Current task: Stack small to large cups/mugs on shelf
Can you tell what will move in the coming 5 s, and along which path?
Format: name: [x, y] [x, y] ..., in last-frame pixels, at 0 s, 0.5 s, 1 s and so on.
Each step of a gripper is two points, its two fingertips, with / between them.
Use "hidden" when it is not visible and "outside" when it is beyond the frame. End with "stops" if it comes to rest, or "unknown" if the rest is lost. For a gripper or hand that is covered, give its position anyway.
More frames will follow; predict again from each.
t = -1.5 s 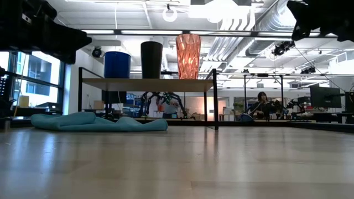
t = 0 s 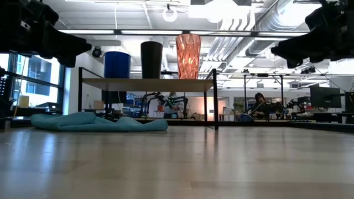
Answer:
robot's right gripper: [277, 44]/[270, 49] [277, 62]/[271, 65] [274, 67]/[269, 69] stops

